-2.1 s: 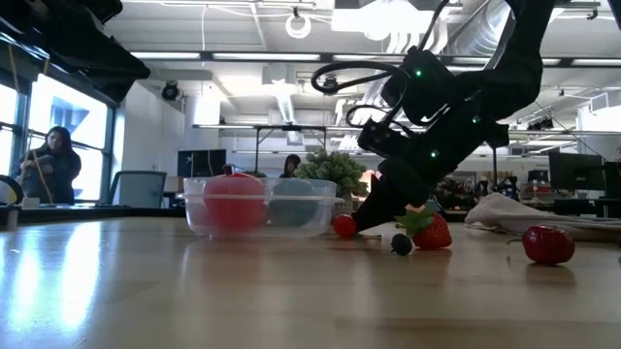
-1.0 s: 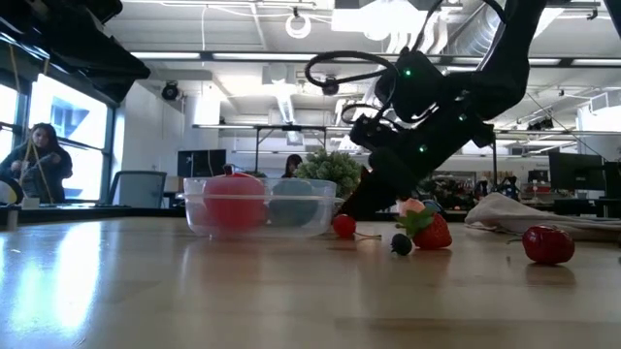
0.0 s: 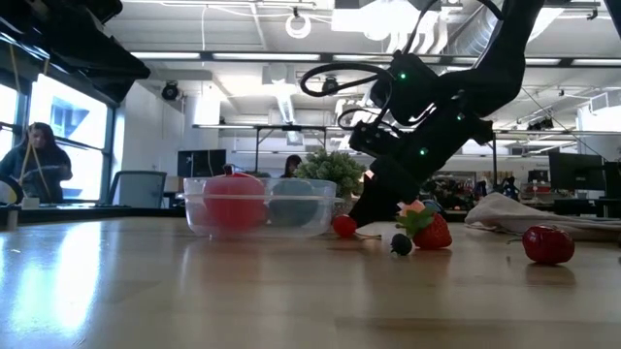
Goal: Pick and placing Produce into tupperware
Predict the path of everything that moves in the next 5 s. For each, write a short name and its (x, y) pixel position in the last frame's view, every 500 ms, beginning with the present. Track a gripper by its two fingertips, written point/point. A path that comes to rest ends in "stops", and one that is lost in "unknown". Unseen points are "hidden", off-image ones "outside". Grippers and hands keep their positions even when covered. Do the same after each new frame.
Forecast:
dark blackberry: hidden (344, 215) (351, 212) (343, 161) (328, 114) (296, 153) (288, 180) (296, 200) (305, 216) (310, 217) (310, 217)
robot's right gripper: (340, 232)/(342, 230) (335, 226)/(337, 225) (339, 223)/(343, 222) (337, 165)/(341, 166) (326, 121)/(326, 126) (285, 159)/(286, 162) (288, 195)/(290, 195) (289, 195)/(290, 195) (286, 192)/(287, 193) (313, 114)/(313, 119) (382, 134)/(382, 134)

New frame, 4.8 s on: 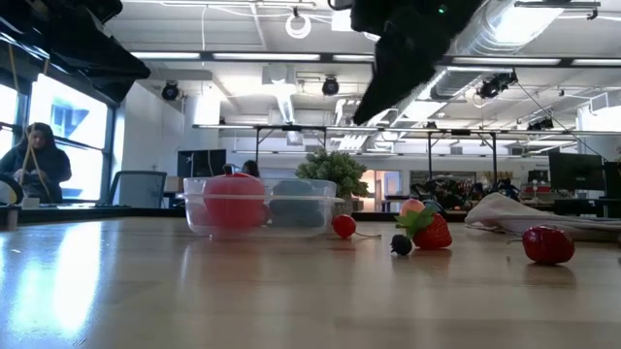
robot's right gripper: (356, 122)/(356, 124) (411, 131)/(411, 127) (423, 98)/(426, 98) (424, 98)/(422, 107) (460, 142)/(455, 148) (426, 171)/(421, 178) (372, 203)/(371, 204) (345, 239)/(345, 235) stops

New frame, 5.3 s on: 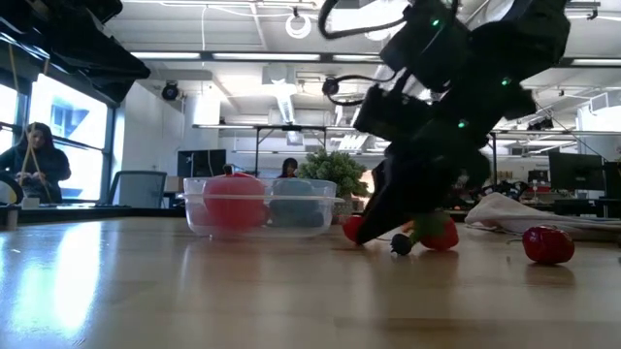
red cherry: (356, 229) (355, 145) (321, 106) (296, 146) (285, 185) (286, 185) (288, 218) stops
strawberry with green leaves: (434, 231) (467, 231) (487, 231) stops
robot's right gripper: (358, 241)/(354, 240) (362, 132)/(358, 137) (313, 107)/(313, 112) (294, 164)/(294, 166) (290, 193)/(290, 193) (293, 194)/(292, 195) (293, 194)/(292, 195) (302, 142)/(300, 147) (369, 67)/(363, 78) (398, 133)/(387, 144) (389, 188)/(383, 192)

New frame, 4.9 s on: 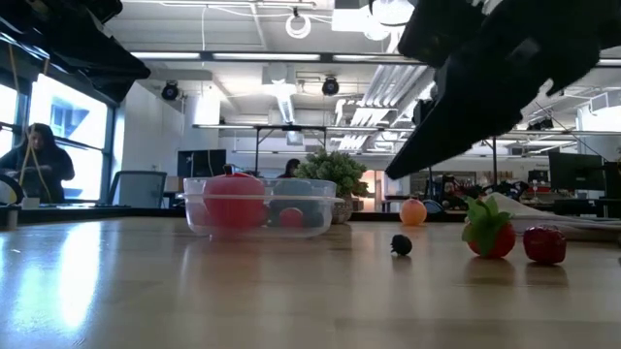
small dark berry: (402, 244) (402, 244) (402, 244) (402, 244) (402, 244) (400, 244) (398, 243) (363, 202) (319, 151) (276, 100) (264, 116)
robot's right gripper: (395, 173)/(388, 179) (405, 233)/(399, 231) (405, 233)/(400, 230) (405, 255)/(399, 249) (404, 255)/(399, 249) (404, 254)/(401, 251) (402, 253)/(400, 251) (392, 244)/(390, 242) (365, 186)/(363, 185) (278, 86)/(277, 86) (262, 147)/(263, 147)

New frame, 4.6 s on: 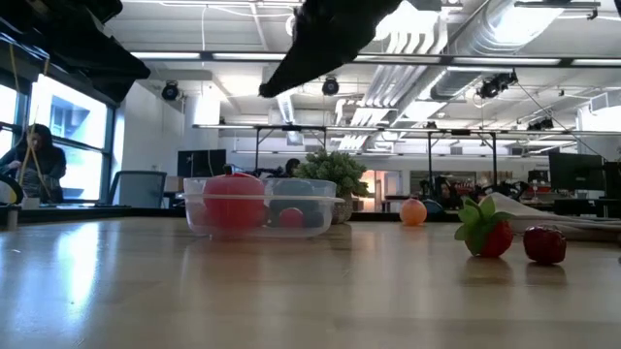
red cherry: (291, 219) (291, 219) (293, 219) (300, 220) (308, 221) stops
small dark berry: (267, 90) (263, 123) (261, 154) (266, 180) (271, 206) (275, 222) stops
robot's right gripper: (269, 94)/(269, 94) (261, 154)/(262, 154) (260, 152)/(260, 153) (263, 154)/(264, 156) (263, 154)/(264, 156) (294, 89)/(294, 95) (354, 83)/(353, 87) (421, 104)/(419, 110) (508, 126)/(502, 136) outside outside

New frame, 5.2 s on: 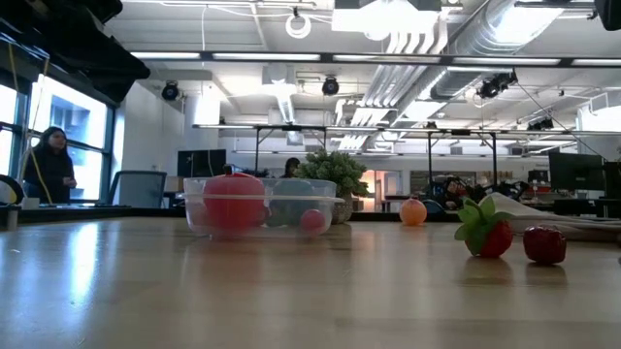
light green fruit: hidden hidden hidden hidden hidden (612, 230) (557, 226) (523, 223) (508, 222) (516, 225) (521, 226)
robot's right gripper: outside outside outside outside outside outside (560, 234)/(583, 243) (520, 229)/(548, 236) (500, 220)/(530, 229) (484, 221)/(519, 229) (487, 243)/(519, 246)

